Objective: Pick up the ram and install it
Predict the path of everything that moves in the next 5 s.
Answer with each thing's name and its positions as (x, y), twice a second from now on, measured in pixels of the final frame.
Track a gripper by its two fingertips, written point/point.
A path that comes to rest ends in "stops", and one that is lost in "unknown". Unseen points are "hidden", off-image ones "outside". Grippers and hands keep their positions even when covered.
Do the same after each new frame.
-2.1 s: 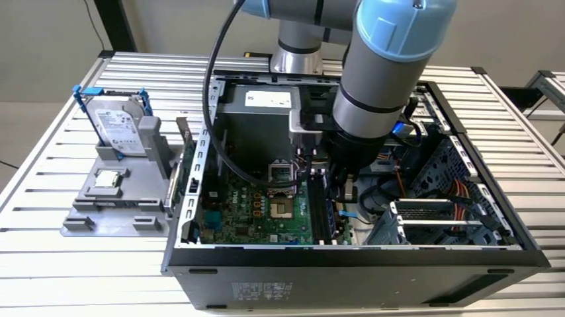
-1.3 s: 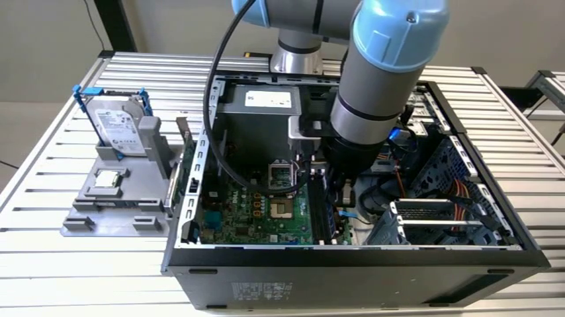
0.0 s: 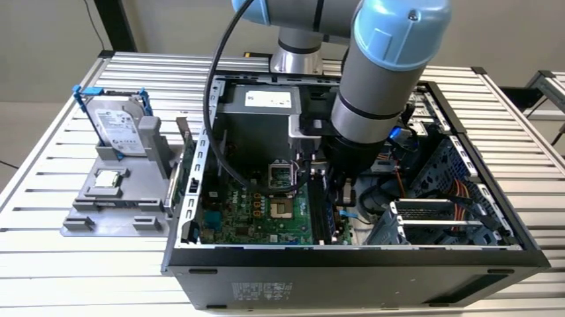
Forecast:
gripper: (330, 198)/(330, 198) (331, 196)/(331, 196) (331, 195)/(331, 195) (331, 195)/(331, 195) (332, 193)/(332, 193) (332, 192)/(332, 192) (333, 189)/(333, 189) stops

